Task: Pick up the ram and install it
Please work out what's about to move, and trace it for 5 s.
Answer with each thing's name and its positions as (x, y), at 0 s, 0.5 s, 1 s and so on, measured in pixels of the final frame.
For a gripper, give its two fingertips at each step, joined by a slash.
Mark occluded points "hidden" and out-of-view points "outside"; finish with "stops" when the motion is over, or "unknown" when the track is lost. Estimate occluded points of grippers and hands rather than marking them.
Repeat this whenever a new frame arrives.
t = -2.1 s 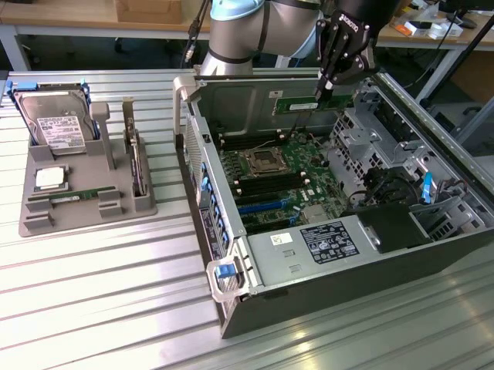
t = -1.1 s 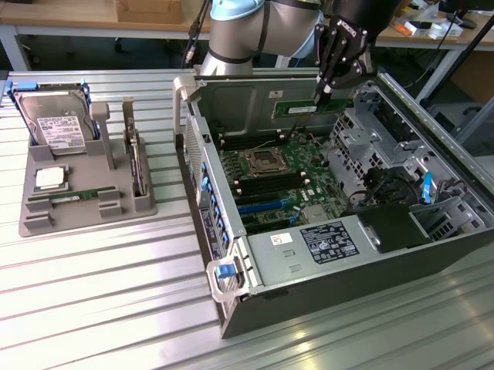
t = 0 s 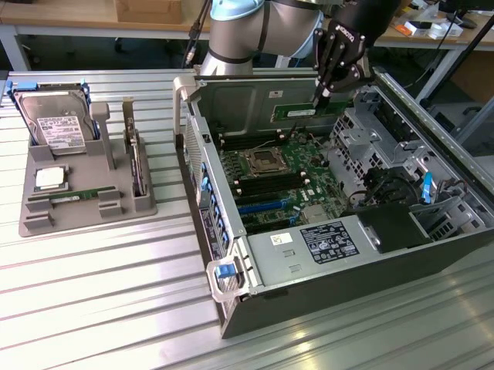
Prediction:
green RAM stick: (310, 110) (310, 111) (310, 112) (309, 113) (309, 114) (308, 116) (308, 117) (308, 118) stops
gripper: (317, 104)/(318, 105) (317, 105)/(317, 106) (316, 106)/(317, 107) (316, 107)/(317, 108) (316, 108)/(316, 109) (315, 109)/(316, 110) (315, 110)/(315, 111) (315, 111)/(315, 112) stops

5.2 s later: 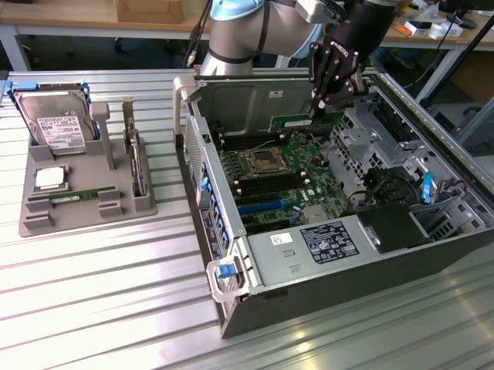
green RAM stick: (306, 121) (306, 122) (306, 123) (306, 125) (305, 128) (305, 129) (304, 131) (304, 132) (304, 133) stops
gripper: (314, 115)/(314, 115) (313, 115)/(314, 116) (313, 116)/(314, 117) (312, 118)/(313, 119) (312, 121)/(312, 122) (312, 123)/(312, 123) (311, 124)/(312, 125) (311, 126)/(311, 126) (311, 127)/(311, 128) stops

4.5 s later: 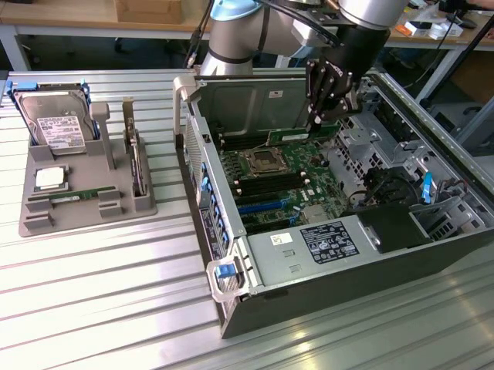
green RAM stick: (303, 135) (303, 136) (303, 137) (302, 138) (301, 140) (301, 141) (301, 142) (301, 143) (300, 144) stops
gripper: (310, 129)/(311, 129) (310, 130)/(310, 131) (309, 131)/(310, 132) (309, 132)/(309, 133) (309, 133)/(309, 134) (308, 135)/(309, 135) (308, 136)/(308, 137) (308, 137)/(308, 138) (307, 139)/(308, 139) stops

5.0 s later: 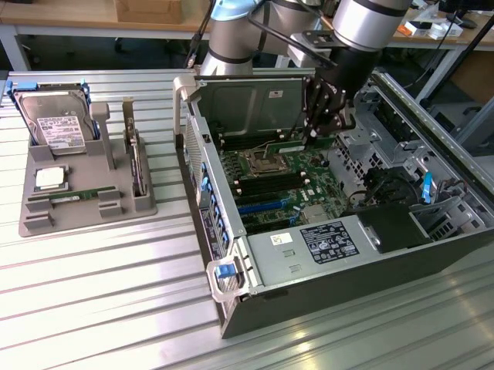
green RAM stick: (299, 147) (299, 148) (299, 149) (298, 151) (298, 152) (298, 153) (297, 154) stops
gripper: (306, 141)/(307, 142) (306, 142)/(306, 143) (306, 143)/(306, 144) (305, 145)/(306, 146) (305, 146)/(305, 147) (304, 147)/(305, 148) (304, 148)/(304, 149) stops

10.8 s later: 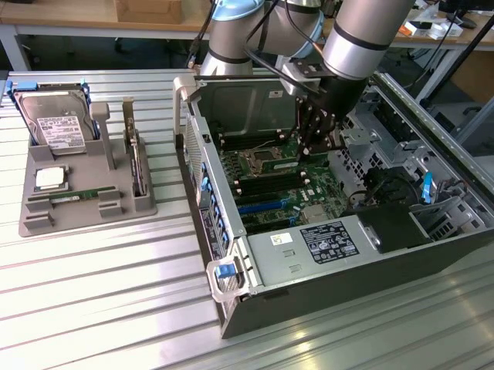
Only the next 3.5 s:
green RAM stick: (293, 163) (293, 165) (292, 166) (292, 167) (289, 169) (285, 172) (281, 174) (278, 177)
gripper: (300, 158)/(300, 158) (300, 158)/(300, 159) (299, 159)/(300, 160) (298, 161)/(299, 162) (295, 164)/(296, 164) (290, 166)/(291, 167) (288, 168)/(288, 169) (285, 172)/(285, 172)

